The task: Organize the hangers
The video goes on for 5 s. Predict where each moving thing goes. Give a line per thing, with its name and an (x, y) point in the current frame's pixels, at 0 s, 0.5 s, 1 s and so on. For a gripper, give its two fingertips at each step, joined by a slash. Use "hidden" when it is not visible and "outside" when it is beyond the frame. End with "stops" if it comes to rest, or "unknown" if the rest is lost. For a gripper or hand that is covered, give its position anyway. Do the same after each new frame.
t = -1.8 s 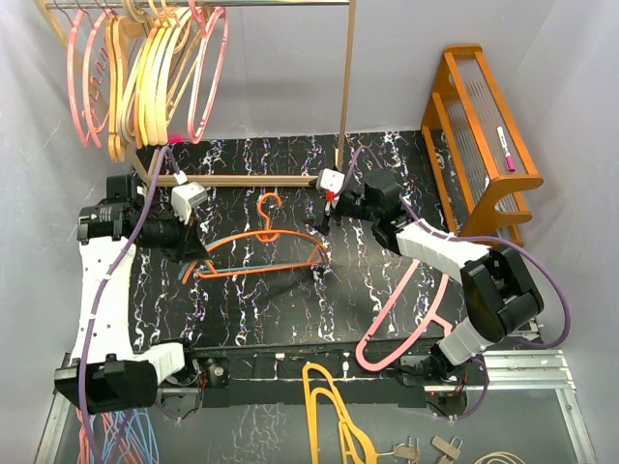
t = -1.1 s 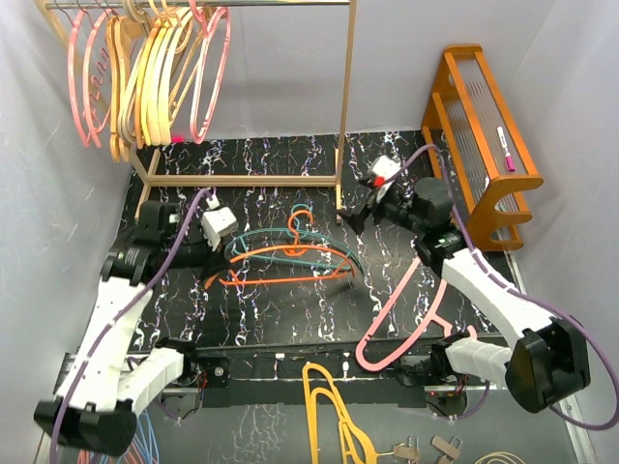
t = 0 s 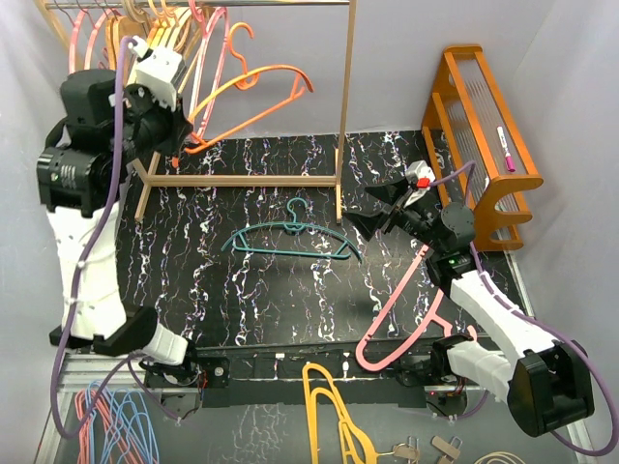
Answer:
orange plastic hanger: (245, 97) (230, 73) (235, 66) (240, 59) (246, 52) (264, 54) (283, 55) (296, 57) (298, 60) (289, 61) (292, 63)
teal plastic hanger: (292, 237) (292, 237) (292, 237) (292, 237) (292, 237) (292, 237) (292, 237) (292, 237) (292, 237) (292, 246) (291, 261)
robot's left gripper: (188, 123)/(191, 125) (180, 100)/(183, 101) (168, 86)/(171, 86) (189, 82)/(192, 83) (213, 76)/(216, 77) (236, 78)/(277, 105) (217, 219)/(242, 241) (237, 242)/(251, 261) (243, 220)/(256, 238) (246, 230)/(250, 238) (243, 254)/(244, 255)
robot's right gripper: (344, 210)/(365, 186) (342, 215)/(361, 190) (341, 219)/(358, 194) (339, 220)/(356, 195) (339, 222)/(354, 197) (340, 220)/(358, 194) (320, 218)/(334, 193) (307, 228)/(316, 206) (317, 235)/(328, 212) (318, 234)/(331, 210) (319, 242)/(335, 214)

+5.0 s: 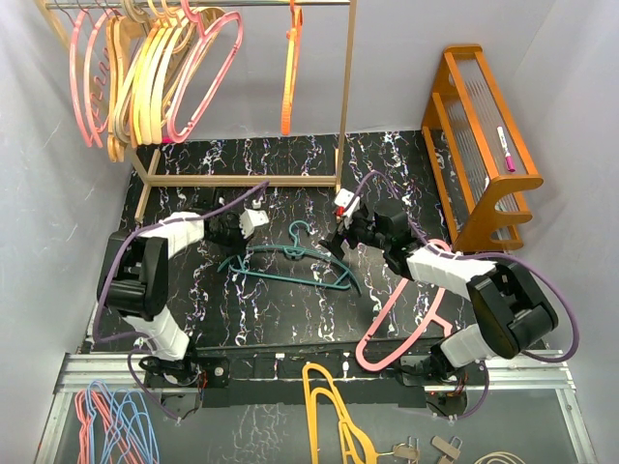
teal plastic hanger: (291, 262) (283, 253) (282, 253) (284, 255) (292, 253) (295, 251) (272, 226) (245, 197) (217, 167) (211, 87) (244, 67)
robot's left gripper: (244, 252)/(244, 254) (232, 243)/(232, 245) (227, 240)/(227, 241) (234, 245)/(244, 264) (234, 252)/(240, 260) (237, 263)/(239, 267) (240, 263)/(240, 264) (221, 256)/(223, 258) (175, 212)/(180, 214) (169, 129)/(174, 130) (207, 107)/(212, 110)
robot's right gripper: (318, 241)/(335, 213) (311, 274)/(316, 245) (307, 257)/(310, 241) (315, 255)/(316, 252) (329, 249)/(330, 246) (329, 246)/(331, 243) (325, 243)/(326, 240) (313, 240)/(330, 208) (335, 187)/(366, 162) (345, 185)/(376, 162) (348, 192)/(380, 169)

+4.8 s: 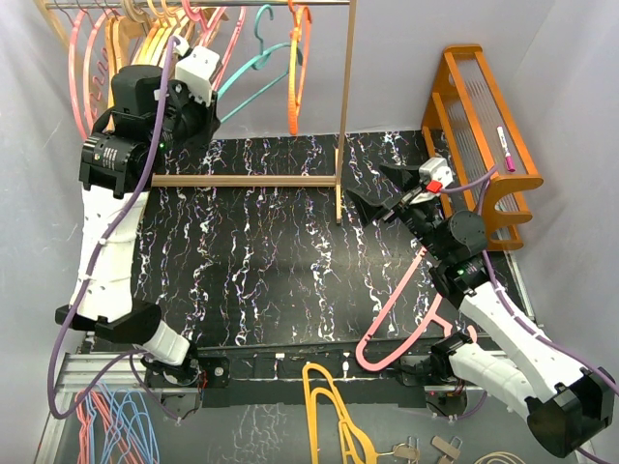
orange plastic hanger: (298, 61) (273, 53) (295, 57) stops
teal plastic hanger: (253, 77) (231, 51) (251, 48) (273, 52) (281, 55) (284, 58) stops
pink plastic hanger: (413, 311) (413, 311) (413, 311) (413, 311) (413, 311) (413, 311) (413, 311) (410, 309) (398, 304) (383, 298) (378, 290)
robot's left gripper: (212, 119)/(217, 121) (198, 98)/(204, 100) (220, 90)/(226, 92) (235, 90)/(240, 93) (212, 91)/(254, 113) (239, 185)/(262, 225) (321, 275)/(322, 315) (284, 215)/(306, 246) (235, 196)/(264, 223) (233, 199)/(260, 227) (234, 202)/(260, 231)
robot's right gripper: (348, 187)/(380, 164) (348, 194)/(380, 171) (348, 195)/(379, 171) (349, 198)/(380, 174) (361, 192)/(396, 176) (381, 167)/(415, 174) (398, 239)/(426, 264) (401, 265)/(424, 289) (370, 260)/(394, 283) (353, 252)/(373, 275) (359, 237)/(369, 263)

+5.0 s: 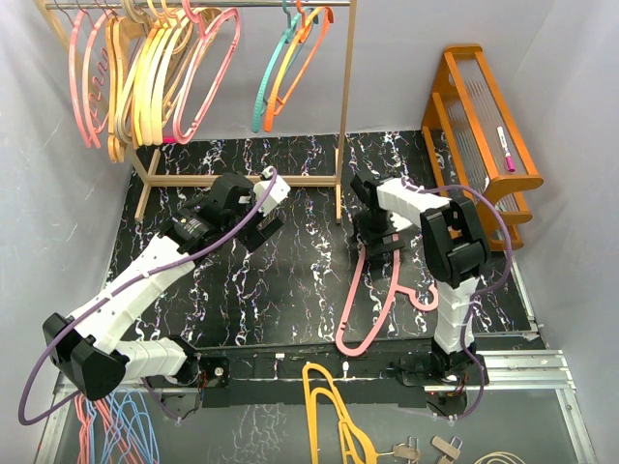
pink plastic hanger: (377, 289) (377, 286) (377, 268) (376, 256) (376, 255) (376, 255) (376, 255) (376, 256) (358, 253) (325, 276) (308, 285)
robot's left gripper: (234, 202)/(260, 231) (263, 232)/(278, 265) (317, 271)/(324, 307) (357, 269)/(368, 305) (354, 282)/(360, 317) (354, 285)/(362, 319) (346, 292)/(355, 320) (344, 308)/(348, 325) (325, 315)/(325, 319) (273, 306)/(272, 311) (256, 318)/(255, 324)
robot's right gripper: (359, 235)/(369, 261) (371, 215)/(376, 240) (379, 185)/(382, 211) (373, 173)/(381, 200) (380, 167)/(393, 194) (391, 169)/(404, 196) (393, 163)/(406, 188) (397, 164)/(410, 189) (401, 170)/(416, 193) (391, 214)/(420, 211) (367, 244)/(384, 214)

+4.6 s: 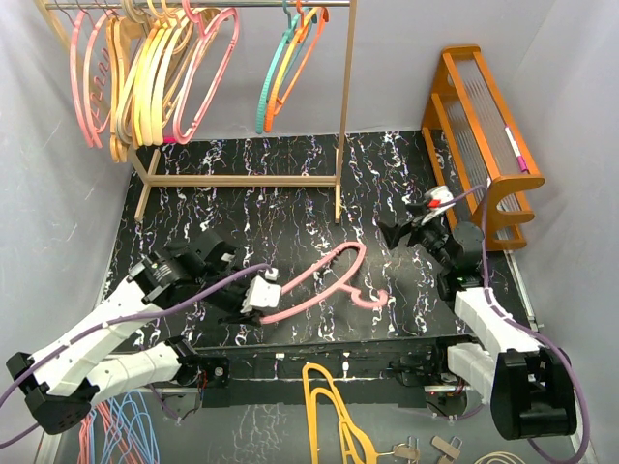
pink plastic hanger: (316, 285) (305, 285) (305, 283) (308, 277) (311, 271) (301, 269) (300, 263) stops
robot's left gripper: (264, 319)/(263, 324) (252, 317)/(251, 323) (252, 318)/(251, 323) (256, 316)/(254, 321) (257, 300)/(255, 313) (277, 245)/(280, 283) (278, 258)/(278, 272) (233, 206)/(245, 242) (225, 209)/(226, 245) (231, 229)/(228, 261) (233, 240)/(230, 262)
robot's right gripper: (379, 220)/(407, 205) (366, 254)/(380, 223) (352, 281)/(356, 248) (335, 270)/(337, 246) (344, 253)/(344, 249) (347, 276)/(347, 272) stops

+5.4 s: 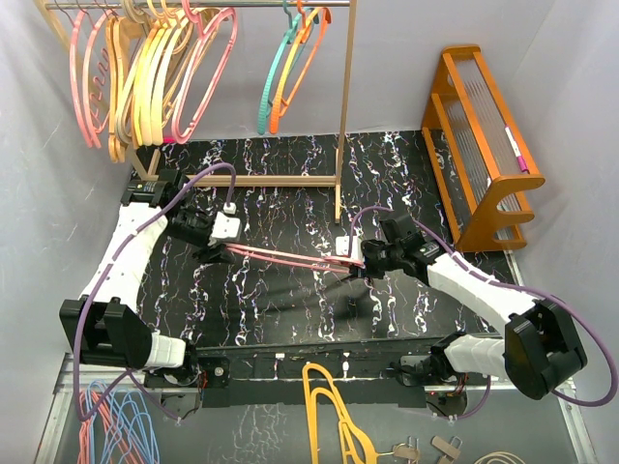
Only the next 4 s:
pink plastic hanger: (299, 259) (296, 255) (278, 244) (242, 211) (210, 170) (201, 94) (207, 70) (215, 63) (224, 70)
robot's left gripper: (239, 248)/(236, 262) (238, 253)/(238, 255) (223, 274)/(224, 276) (187, 246)/(189, 248) (168, 237)/(171, 238) (181, 158)/(183, 159) (183, 121)/(186, 121) (193, 113)/(195, 114) (198, 125)/(200, 126)
robot's right gripper: (348, 272)/(348, 269) (347, 283)/(348, 250) (345, 203)/(367, 177) (376, 176)/(410, 172) (381, 174)/(415, 173) (383, 183)/(417, 183) stops

